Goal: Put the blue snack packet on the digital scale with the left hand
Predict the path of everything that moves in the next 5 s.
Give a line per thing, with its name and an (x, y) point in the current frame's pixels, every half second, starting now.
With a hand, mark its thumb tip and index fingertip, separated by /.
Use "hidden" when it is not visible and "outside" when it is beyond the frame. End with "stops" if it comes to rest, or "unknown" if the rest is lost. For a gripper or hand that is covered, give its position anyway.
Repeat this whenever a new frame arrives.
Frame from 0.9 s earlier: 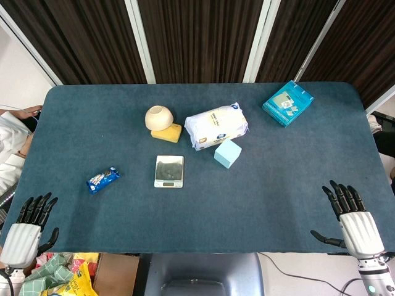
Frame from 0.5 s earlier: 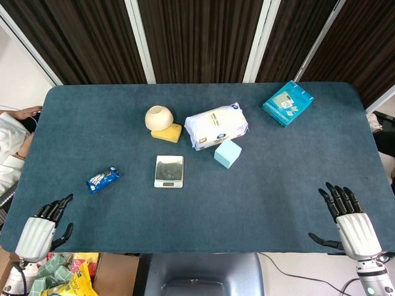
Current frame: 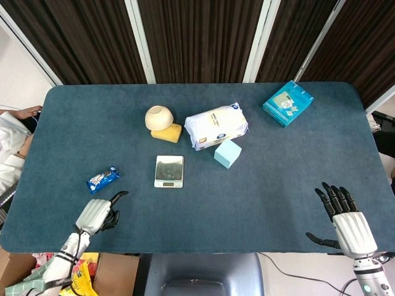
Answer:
left robot hand: (118, 212)/(128, 192) (146, 198)/(154, 182) (151, 197)/(158, 183) (152, 197)/(159, 184) (151, 197)/(159, 183) (150, 197)/(158, 184) (150, 197)/(158, 184) (151, 197)/(158, 184) (149, 193)/(150, 164) (116, 188)/(113, 159) (109, 190)/(105, 165)

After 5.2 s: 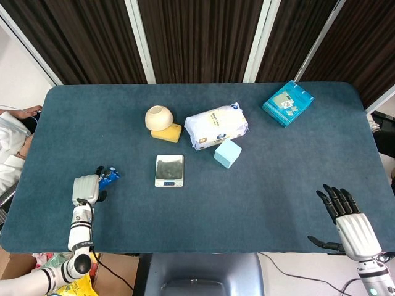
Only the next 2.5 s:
blue snack packet: (103, 180) (102, 176) (141, 162) (169, 162) stops
left robot hand: (106, 191)/(102, 167) (105, 183)/(101, 166) (144, 169)/(141, 152) (167, 168)/(169, 152) (171, 170)/(173, 146) (141, 182)/(145, 155)

